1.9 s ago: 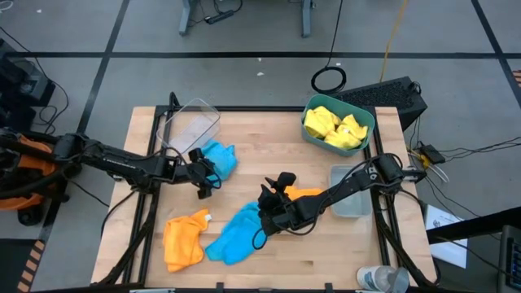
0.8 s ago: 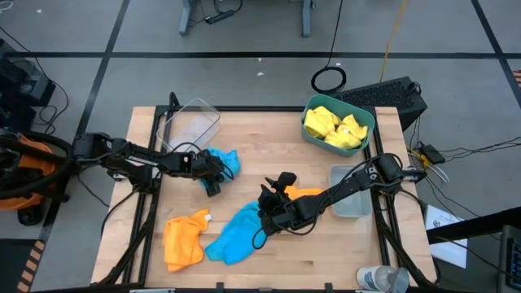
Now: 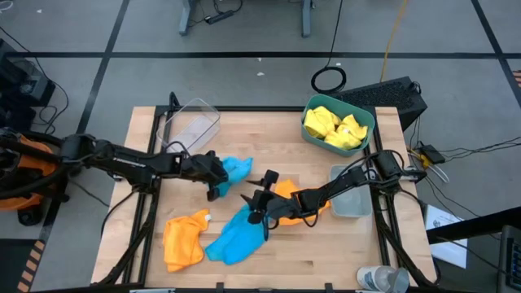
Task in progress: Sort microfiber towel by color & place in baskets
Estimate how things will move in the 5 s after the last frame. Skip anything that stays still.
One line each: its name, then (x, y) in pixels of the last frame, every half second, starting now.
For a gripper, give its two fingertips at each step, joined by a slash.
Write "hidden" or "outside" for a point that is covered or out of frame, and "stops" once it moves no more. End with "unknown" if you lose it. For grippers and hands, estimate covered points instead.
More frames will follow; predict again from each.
small blue towel: (231, 173) (230, 178) (230, 186) (231, 195) (231, 194) (230, 192) (231, 190) (233, 190) (236, 191) (237, 192) (226, 171)
robot's left gripper: (230, 178)/(230, 179) (234, 180)/(234, 182) (235, 186)/(235, 188) (233, 197)/(232, 198) (232, 192)/(229, 203) (221, 190)/(216, 205) (219, 179)/(217, 195) (222, 172)/(222, 188) (235, 180)/(234, 196) (238, 187)/(237, 194) (234, 189)/(234, 191)
robot's right gripper: (241, 194)/(246, 182) (234, 190)/(242, 172) (224, 189)/(230, 174) (227, 191)/(229, 185) (228, 189)/(229, 184) (228, 187)/(230, 182) (228, 183)/(230, 178) (231, 186)/(232, 181) (232, 187)/(233, 182) (232, 189)/(234, 181) (241, 191)/(246, 174)

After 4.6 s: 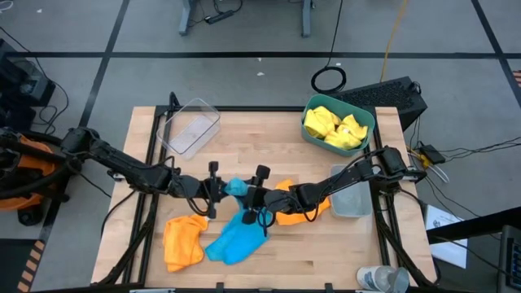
small blue towel: (237, 192) (223, 166) (210, 139) (198, 125) (194, 124) (191, 128) (190, 129) stops
robot's left gripper: (237, 189)/(237, 193) (233, 187)/(232, 189) (213, 143)/(213, 144) (191, 122)/(192, 123) (189, 117)/(189, 118) (190, 123)/(191, 124) (191, 122)/(192, 125) (186, 122)/(189, 131) (185, 113)/(189, 123) (190, 120)/(195, 130) (189, 133)/(193, 142)
robot's right gripper: (232, 190)/(235, 180) (247, 192)/(252, 175) (263, 201)/(266, 185) (266, 205)/(268, 188) (265, 198)/(268, 181) (271, 197)/(274, 181) stops

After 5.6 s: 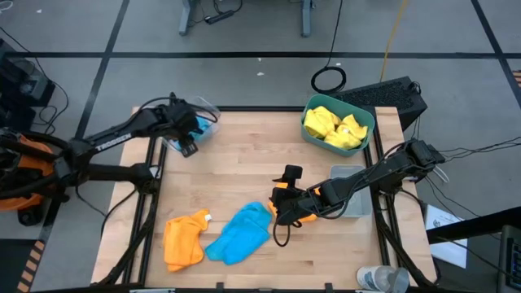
large blue towel: (239, 235) (239, 235) (239, 235) (239, 235) (239, 235) (239, 235) (239, 235) (239, 235) (239, 235) (236, 233) (237, 223)
robot's left gripper: (188, 133)/(191, 138) (192, 134)/(194, 139) (187, 123)/(191, 128) (186, 127)/(189, 132) (191, 129)/(194, 134) (194, 136)/(197, 141) (190, 135)/(193, 138) (185, 132)/(187, 135) (196, 153)/(197, 156) (212, 170)/(212, 174) (220, 180)/(220, 184)
robot's right gripper: (270, 197)/(273, 181) (268, 197)/(272, 181) (269, 197)/(272, 181) (255, 196)/(260, 180) (269, 183)/(278, 169) (279, 184)/(287, 170) (281, 181)/(289, 167) (273, 207)/(278, 191) (256, 238)/(258, 219) (246, 237)/(248, 220) (246, 223)/(246, 221)

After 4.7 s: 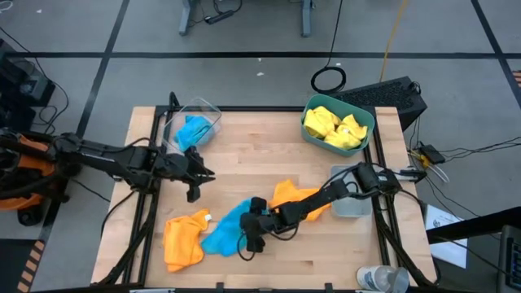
large blue towel: (233, 230) (240, 219) (247, 201) (250, 194) (249, 195) (234, 176) (209, 141) (191, 123) (187, 127) stops
robot's left gripper: (215, 174)/(215, 178) (225, 186)/(225, 191) (243, 196)/(242, 205) (249, 185)/(249, 201) (252, 196)/(251, 204) (241, 186)/(241, 188) (198, 136)/(199, 137) (188, 122)/(189, 122) (193, 118)/(194, 120) (190, 123)/(193, 127) (186, 117)/(191, 124)
robot's right gripper: (246, 232)/(247, 220) (250, 215)/(250, 213) (254, 194)/(254, 193) (252, 194)/(252, 193) (251, 200)/(251, 199) (257, 191)/(258, 183) (263, 185)/(265, 175) stops

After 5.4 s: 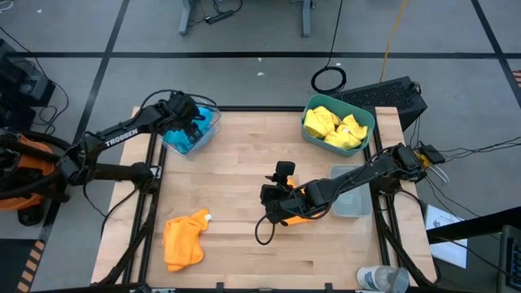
orange towel: (298, 201) (298, 201) (298, 201) (297, 200) (295, 201) (311, 197) (324, 191) (343, 187) (361, 190) (351, 188) (341, 187)
robot's left gripper: (188, 117)/(194, 125) (199, 129)/(199, 129) (207, 167)/(207, 168) (213, 182)/(213, 182) (221, 191)/(221, 192) (220, 197)/(220, 197) (221, 198)/(221, 199) stops
robot's right gripper: (264, 185)/(266, 176) (279, 194)/(282, 185) (291, 207)/(298, 194) (292, 211)/(300, 199) (292, 208)/(293, 206) (317, 194)/(318, 194) (331, 196)/(331, 195) (339, 181)/(339, 180) (363, 185)/(363, 185) (343, 191)/(343, 190) (336, 190)/(336, 185)

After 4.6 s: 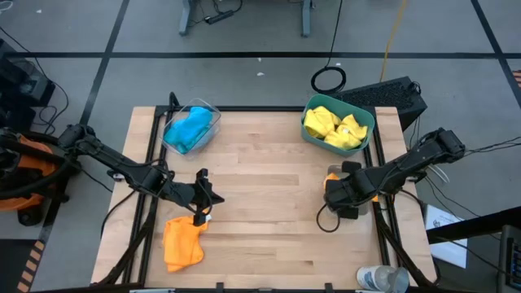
orange towel: (349, 188) (339, 186) stops
orange towel with white tag: (184, 240) (184, 240) (184, 240) (184, 240) (184, 240) (184, 240) (184, 240) (185, 240) (185, 238) (186, 236) (196, 232)
robot's left gripper: (224, 200)/(224, 201) (224, 200)/(223, 201) (215, 201)/(215, 201) (208, 211)/(208, 211) (196, 217)/(196, 217) (192, 220)/(192, 221) (184, 228)/(184, 228) (183, 227)/(183, 228) (185, 229)/(185, 233) (181, 225)/(180, 235) (193, 228)/(193, 229)
robot's right gripper: (344, 191)/(344, 190) (336, 191)/(336, 184) (340, 195)/(344, 183) (354, 193)/(354, 192) (329, 184)/(329, 184) (334, 184)/(334, 184) (323, 192)/(326, 186) (330, 184)/(330, 184) (325, 185)/(325, 185) (312, 192)/(312, 192) (292, 208)/(292, 208)

